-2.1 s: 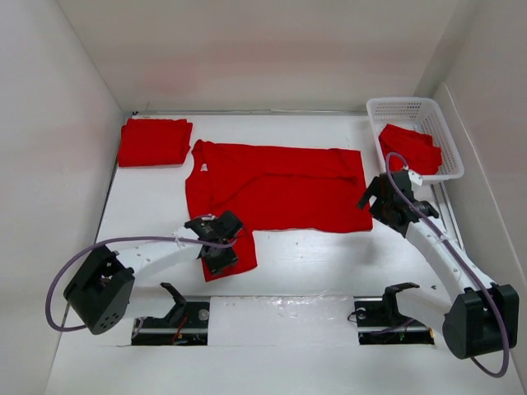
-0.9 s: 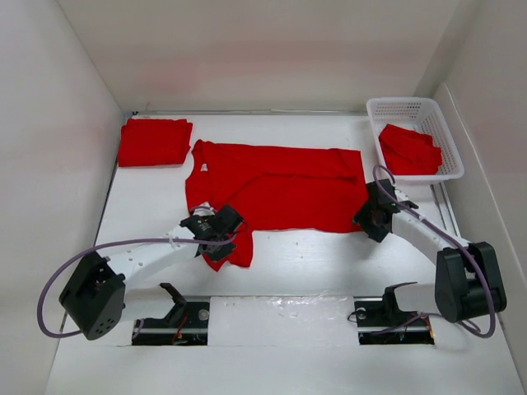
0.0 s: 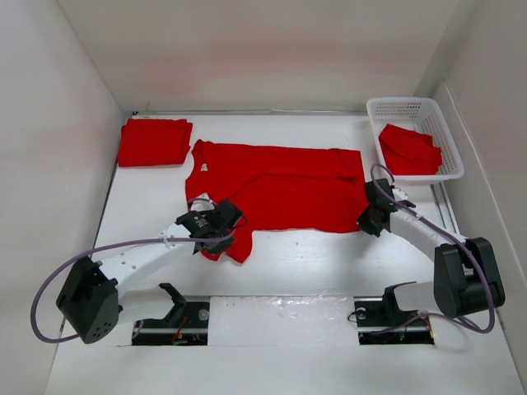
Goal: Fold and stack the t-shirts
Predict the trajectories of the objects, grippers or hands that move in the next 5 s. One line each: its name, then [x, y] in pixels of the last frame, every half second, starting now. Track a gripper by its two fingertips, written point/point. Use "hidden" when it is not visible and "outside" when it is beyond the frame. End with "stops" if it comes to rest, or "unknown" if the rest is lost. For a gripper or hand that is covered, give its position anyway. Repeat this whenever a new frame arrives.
red t-shirt: [270, 192] [273, 188] [275, 183] [277, 179] [278, 177] stops
robot's left gripper: [223, 244]/[224, 244] [227, 217]/[228, 217] [223, 186]/[224, 185] [218, 171]/[219, 171] [216, 159]/[217, 158] [218, 156]/[219, 155] [216, 153]/[218, 152] [204, 150]/[230, 142] [204, 172]/[229, 164] [203, 175]/[229, 170] [195, 168]/[220, 163]
robot's right gripper: [362, 228]/[362, 228] [361, 211]/[361, 211] [362, 193]/[362, 193] [363, 184]/[363, 184] [361, 180]/[361, 180] [360, 179]/[360, 179] [357, 172]/[359, 173] [343, 161]/[365, 173] [324, 169]/[349, 178] [327, 175]/[351, 185] [330, 176]/[353, 186]

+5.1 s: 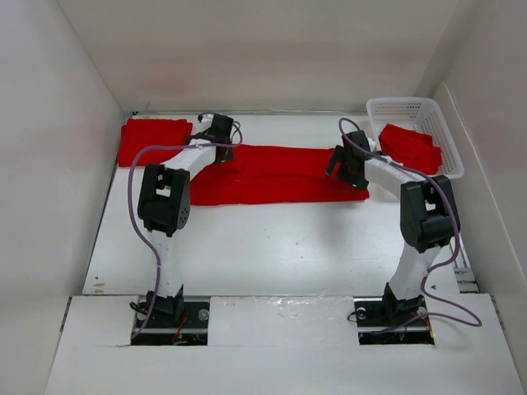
robot's left gripper: [195, 163]/[220, 158] [198, 164]/[221, 162] [212, 163]/[226, 164] [220, 160]/[225, 161] [221, 159]/[222, 159] [220, 155]/[224, 155] [205, 146]/[230, 150] [215, 163]/[240, 164] [216, 173]/[241, 173] [215, 171]/[240, 170] [207, 154]/[231, 151]

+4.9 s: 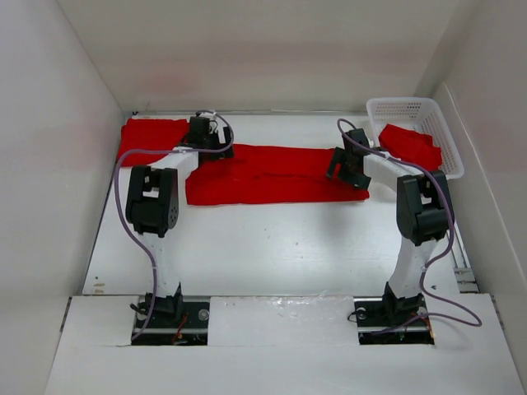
red t-shirt: [277, 174] [277, 174] [277, 174] [277, 174] [277, 175] [276, 182] [266, 209] [262, 230] [261, 230] [264, 226] [287, 203]
robot's left gripper: [209, 155]/[233, 152] [207, 146]/[231, 144] [205, 150]/[231, 147] [202, 156]/[228, 152] [212, 170]/[236, 165] [222, 155]/[245, 150] [271, 141]/[293, 140] [260, 134]/[282, 129] [189, 115]/[216, 102] [186, 196]/[211, 180] [196, 191]/[221, 180]
robot's right gripper: [332, 179]/[355, 187] [332, 179]/[355, 187] [337, 159]/[360, 168] [331, 160]/[356, 168] [315, 160]/[339, 165] [322, 175]/[346, 182] [247, 270]/[272, 259] [264, 242]/[293, 237] [261, 200]/[289, 199] [259, 190]/[284, 189] [296, 145]/[318, 152]

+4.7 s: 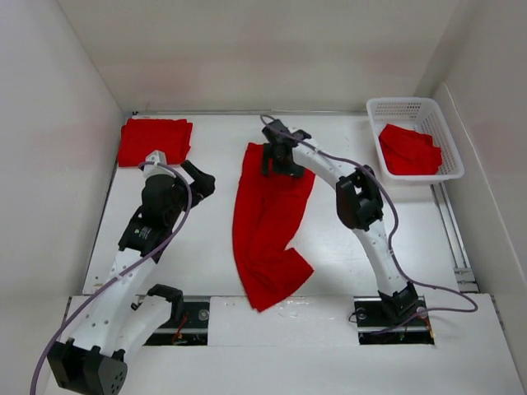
red t-shirt: [269, 221] [297, 193] [297, 189] [297, 189] [297, 189] [297, 189] [297, 189] [296, 192] [292, 204] [292, 198] [293, 192]
robot's left gripper: [188, 192]/[212, 177] [202, 191]/[227, 182] [216, 202]/[241, 194] [205, 226]/[230, 209] [194, 237]/[216, 219] stops
robot's right gripper: [270, 176]/[294, 178] [300, 137]/[321, 144] [289, 130]/[312, 128] [273, 226]/[295, 206] [268, 277]/[279, 250] [274, 268]/[286, 243] [278, 259]/[287, 242] [279, 253]/[280, 251] [267, 264]/[269, 262] [266, 247]/[268, 245] [276, 222]/[277, 221]

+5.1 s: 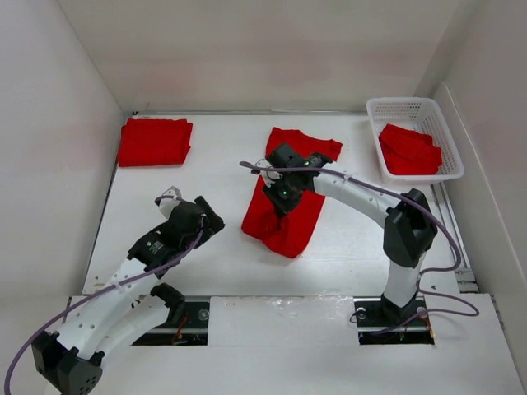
robot's left gripper: [196, 237]/[220, 219] [196, 235]/[221, 218] [197, 235]/[222, 218] [198, 235]/[223, 218] [200, 234]/[225, 218] [204, 232]/[229, 217] [208, 228]/[234, 214] [202, 220]/[227, 205] [198, 227]/[223, 211] stops
robot's right gripper: [278, 216]/[279, 215] [282, 203]/[283, 201] [288, 189]/[289, 188] [291, 185]/[292, 183] [291, 182]/[292, 181] [290, 181]/[297, 171] [290, 166]/[314, 152] [261, 213]/[282, 201] [261, 207]/[281, 202] [275, 197]/[286, 196] [282, 196]/[282, 196]

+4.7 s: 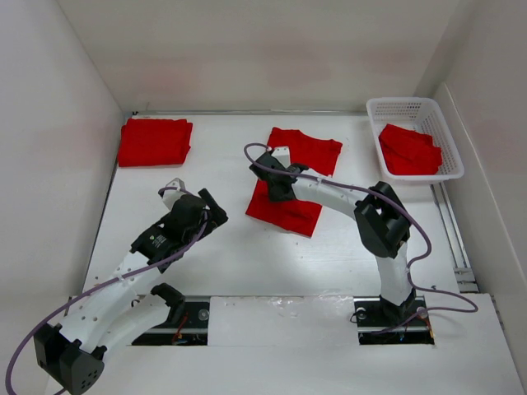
robot's left gripper: [198, 228]/[224, 212] [198, 227]/[224, 211] [221, 209]/[249, 200] [259, 184]/[284, 192] [283, 187]/[299, 199] [287, 186]/[300, 197] [292, 187]/[293, 188] [283, 173]/[284, 173] [270, 161]/[270, 161] [263, 156]/[264, 156] [263, 157]/[269, 159]
robot's right gripper: [278, 196]/[284, 196] [286, 195]/[286, 195] [307, 179]/[307, 179] [313, 178]/[313, 178] [315, 180]/[315, 180] [318, 179]/[318, 179] [319, 180]/[319, 180] [319, 180]/[319, 180] [324, 178]/[324, 178] [326, 179]/[326, 179] [321, 176]/[336, 178]

